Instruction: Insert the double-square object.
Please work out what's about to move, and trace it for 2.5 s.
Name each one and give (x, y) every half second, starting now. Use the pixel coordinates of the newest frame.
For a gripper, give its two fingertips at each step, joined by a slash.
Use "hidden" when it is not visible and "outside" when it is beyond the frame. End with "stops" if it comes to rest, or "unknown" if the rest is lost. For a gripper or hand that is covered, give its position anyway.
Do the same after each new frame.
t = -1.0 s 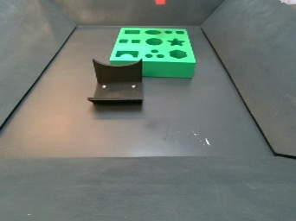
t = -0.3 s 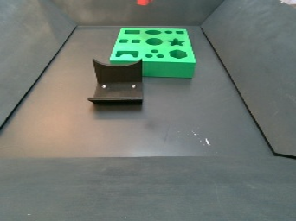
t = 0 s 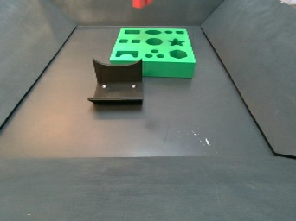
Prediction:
red double-square peg: (141, 3) (138, 6) (136, 9) (137, 15) (131, 18) (127, 19)
robot gripper: outside outside outside outside (136, 2)/(136, 0) (132, 12)/(133, 9)

